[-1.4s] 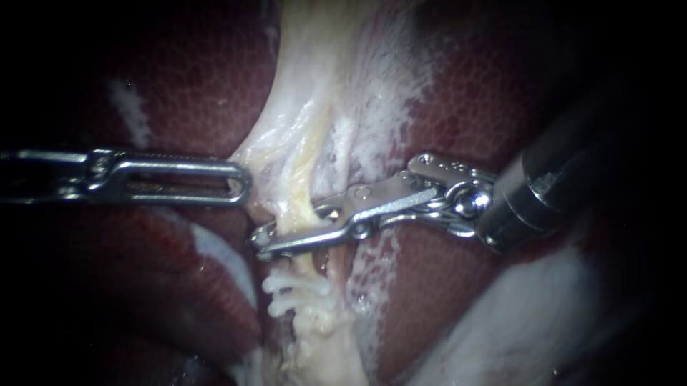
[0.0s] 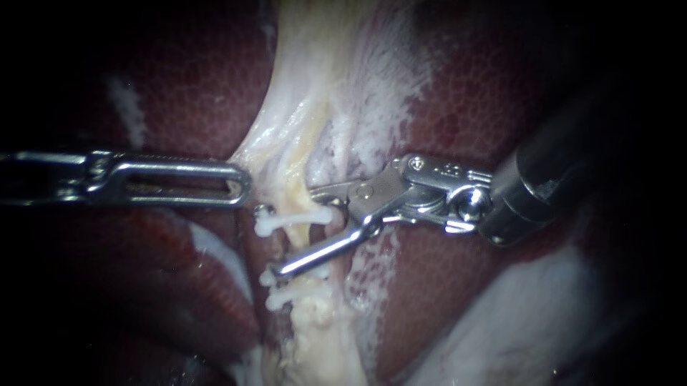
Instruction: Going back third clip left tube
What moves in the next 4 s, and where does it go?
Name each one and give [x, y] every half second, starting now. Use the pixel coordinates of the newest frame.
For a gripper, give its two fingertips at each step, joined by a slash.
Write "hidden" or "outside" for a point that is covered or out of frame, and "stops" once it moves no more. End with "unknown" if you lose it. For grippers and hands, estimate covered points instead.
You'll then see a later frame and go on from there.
white surgical clip: [292, 220] [284, 228] [293, 220] [298, 219] [295, 230] [298, 229] [308, 228] [318, 226] [324, 225]
pale gallbladder neck and duct: [298, 157] [298, 159] [298, 157] [298, 157] [299, 161] [301, 161] [309, 161] [317, 161] [322, 161]
left gripper: [250, 182]/[246, 190] [251, 184]/[247, 191] [250, 183]/[246, 190] [249, 183]/[245, 191] [248, 182]/[244, 189] [252, 180]/[248, 187] [268, 179]/[264, 187] [284, 178]/[280, 186] [294, 178]/[290, 186]
right gripper: [257, 211]/[272, 273] [234, 227]/[253, 290] [271, 200]/[284, 266] [323, 179]/[334, 245] [383, 162]/[400, 231] [421, 157]/[439, 231] stops

